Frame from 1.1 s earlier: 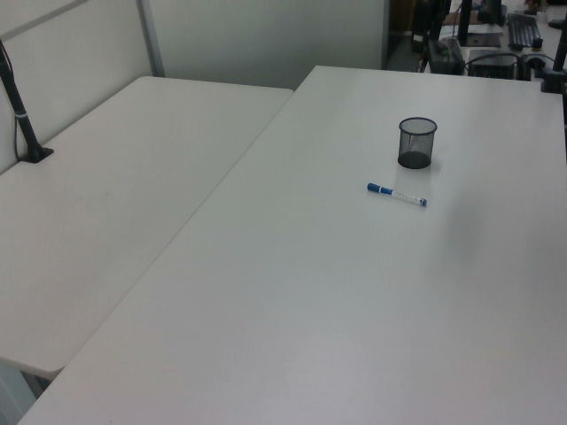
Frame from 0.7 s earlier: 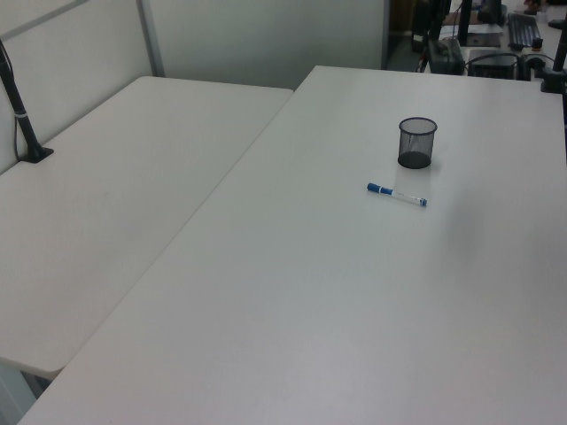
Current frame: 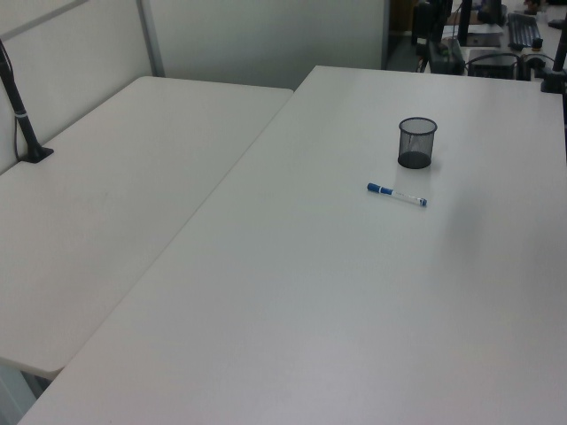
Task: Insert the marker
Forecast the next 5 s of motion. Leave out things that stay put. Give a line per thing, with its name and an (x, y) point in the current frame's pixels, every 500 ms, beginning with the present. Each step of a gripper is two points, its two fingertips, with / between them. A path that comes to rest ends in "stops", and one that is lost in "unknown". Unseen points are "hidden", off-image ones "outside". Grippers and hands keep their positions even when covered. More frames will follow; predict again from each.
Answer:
blue and white marker: (397, 195) (397, 195) (397, 195) (397, 195) (397, 194) (397, 189) (393, 145) (399, 97) (410, 88) (400, 106) (406, 118)
gripper: (434, 42)/(420, 55) (425, 81)/(419, 100) (407, 123)/(395, 143) (392, 158)/(378, 175) (387, 177)/(374, 190) (380, 186)/(376, 189) (371, 136)/(367, 138) (390, 73)/(386, 75) (392, 72)/(389, 75) (385, 92)/(382, 95) (391, 104)/(388, 107)

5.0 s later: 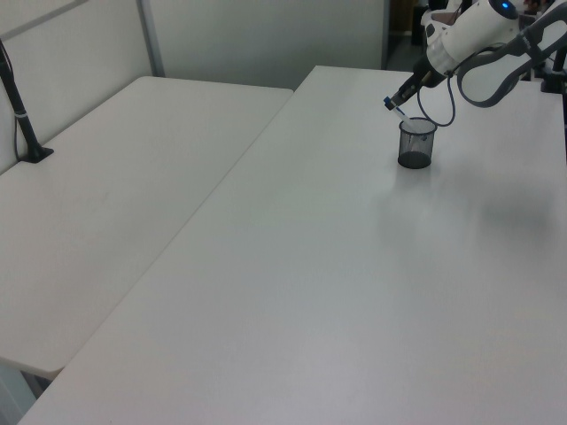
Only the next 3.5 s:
blue and white marker: (406, 120) (409, 105) (406, 106) (413, 132) stops
gripper: (390, 105)/(388, 108) (395, 90)/(392, 93) (392, 90)/(389, 93) (398, 85)/(383, 97) (405, 77)/(385, 88) (424, 40)/(401, 50) (442, 39)/(421, 51) (431, 42)/(414, 55)

